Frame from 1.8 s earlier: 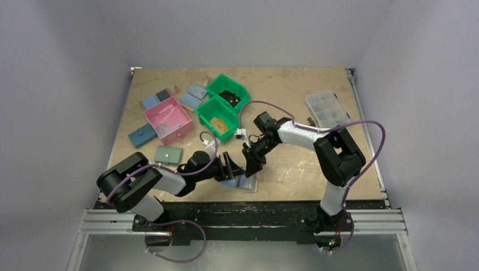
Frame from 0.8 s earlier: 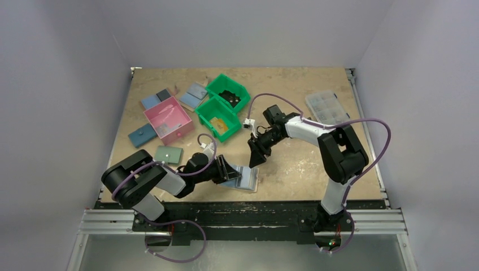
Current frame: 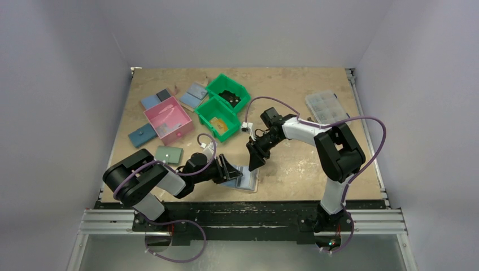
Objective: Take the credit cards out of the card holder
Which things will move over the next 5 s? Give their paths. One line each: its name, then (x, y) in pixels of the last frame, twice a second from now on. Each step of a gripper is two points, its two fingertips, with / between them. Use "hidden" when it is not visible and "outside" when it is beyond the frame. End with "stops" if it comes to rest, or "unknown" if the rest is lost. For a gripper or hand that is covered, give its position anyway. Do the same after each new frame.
pale silver card: hidden hidden (231, 177) (231, 177) (229, 176) (229, 175) (228, 175) (227, 174) (228, 172) (232, 166) (234, 167)
gold card with black stripe: hidden hidden (241, 179) (241, 179) (240, 178) (239, 178) (240, 177) (240, 177) (241, 175) (244, 169) (246, 170)
robot's left gripper: (237, 176)/(242, 174) (237, 176)/(243, 174) (237, 176)/(245, 173) (236, 176)/(244, 173) (231, 177)/(238, 174) (229, 177)/(236, 175) (227, 177)/(233, 175) (227, 175)/(229, 174) (230, 170)/(230, 169) (233, 165)/(233, 165) (234, 170)/(234, 170)
robot's right gripper: (249, 170)/(250, 165) (249, 171)/(250, 166) (248, 171)/(249, 166) (249, 170)/(250, 166) (250, 167)/(252, 161) (250, 167)/(251, 161) (248, 169)/(249, 164) (248, 170)/(249, 165) (246, 172)/(245, 166) (241, 174)/(241, 170) (244, 168)/(245, 165)

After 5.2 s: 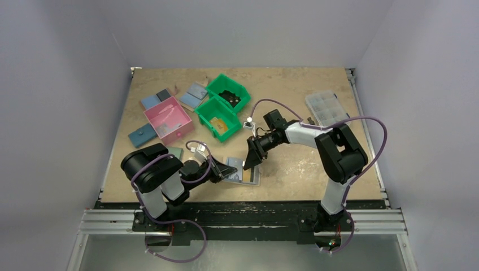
open card holder: (242, 171) (242, 168) (244, 166) (244, 164) (244, 164) (245, 165) (245, 167) (245, 164) stops
pale silver card: (235, 169) (236, 166) (238, 164) (239, 162) (239, 162) (239, 164) (239, 165) (240, 163) stops
gold card with black stripe: (249, 171) (249, 169) (250, 167) (251, 166) (252, 166) (252, 166) (253, 167) (253, 164) stops
robot's left gripper: (236, 169)/(236, 168) (237, 166)/(238, 165) (240, 163)/(240, 163) (241, 162)/(241, 162) (240, 163)/(241, 162) (241, 165)/(243, 163) (241, 165)/(242, 165) (242, 163)/(242, 163) (244, 159)/(244, 159) (239, 161)/(241, 160) (238, 163)/(238, 162)

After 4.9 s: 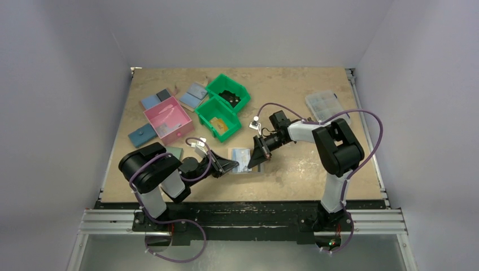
open card holder: (245, 161) (245, 162) (247, 165) (249, 165) (251, 164) (257, 160) (261, 158) stops
pale silver card: (241, 160) (241, 162) (245, 163) (250, 163) (254, 162) (261, 157) (265, 153) (265, 153) (268, 149) (267, 148) (264, 146)
gold card with black stripe: (254, 161) (254, 162) hidden hidden hidden hidden hidden hidden hidden hidden (269, 155)
robot's left gripper: (238, 163)/(238, 162) (233, 165)/(233, 165) (230, 167)/(231, 167) (231, 165)/(231, 165) (226, 143)/(229, 143) (217, 146)/(230, 146) (234, 150)/(244, 150) (254, 155)/(257, 154) (255, 159)/(255, 158) (247, 150)/(253, 149) (244, 145)/(252, 145)
robot's right gripper: (248, 166)/(248, 166) (249, 167)/(249, 167) (251, 169)/(251, 169) (253, 168)/(253, 168) (259, 167)/(260, 166) (267, 163)/(267, 163) (271, 159)/(271, 159) (269, 161)/(269, 160) (275, 155)/(275, 155) (273, 151)/(273, 151) (269, 151)/(269, 151)

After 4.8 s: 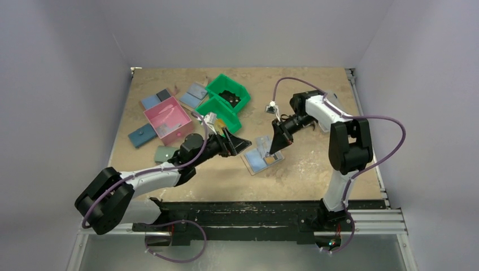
pale silver card: (264, 147) (263, 145) (261, 147) (201, 122) (177, 117) (170, 121) (168, 126) (168, 127) hidden (168, 127) (168, 127)
robot's left gripper: (240, 143)/(250, 142) (251, 148)/(258, 148) (261, 148)/(261, 148) (210, 122)/(211, 121) (170, 118)/(170, 118) (170, 120)/(171, 120) (157, 116)/(161, 113) (143, 104)/(160, 93) (190, 123)/(203, 118) (229, 152)/(241, 153) (243, 157)/(253, 157)
robot's right gripper: (270, 152)/(270, 152) (268, 151)/(268, 150) (267, 154)/(267, 152) (270, 153)/(272, 145) (270, 151)/(272, 143) (270, 151)/(272, 144) (270, 152)/(272, 144) (273, 153)/(275, 144) (276, 156)/(275, 140) (275, 162)/(274, 147) (274, 159)/(274, 149)

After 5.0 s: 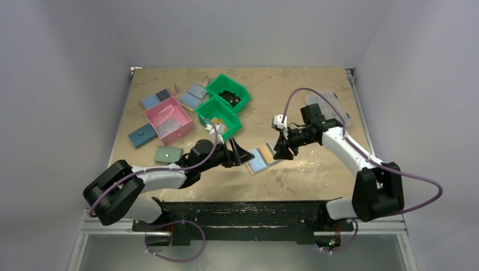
robot's left gripper: (244, 157)/(253, 156) (249, 156)/(256, 154) (256, 155)/(262, 153) (257, 157)/(264, 154) (259, 157)/(265, 154) (261, 157)/(266, 154) (260, 157)/(262, 156) stops

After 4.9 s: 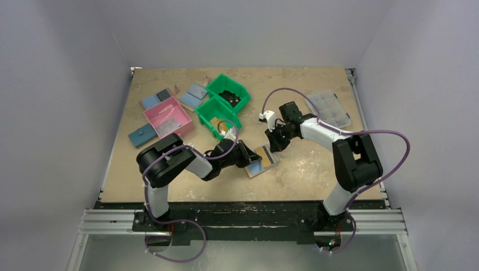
open card holder: (261, 161) (262, 162) (262, 162) (261, 163) (259, 164) (255, 165) stops
gold card with black stripe: (264, 156) (264, 157) (264, 158) (263, 158) (260, 159) (256, 160) (253, 161) stops
robot's left gripper: (260, 158)/(261, 158) (259, 160)/(262, 158) (258, 161)/(261, 158) (257, 161)/(259, 158) (255, 162)/(256, 161) (253, 162)/(253, 161) (250, 164)/(250, 163) (248, 166)/(249, 165) (246, 168)/(246, 168) (245, 168)/(247, 166) (248, 165)/(249, 163)
robot's right gripper: (271, 151)/(271, 150) (270, 151)/(270, 150) (268, 151)/(268, 151) (265, 153)/(265, 152) (263, 153)/(263, 153) (262, 153)/(262, 152) stops

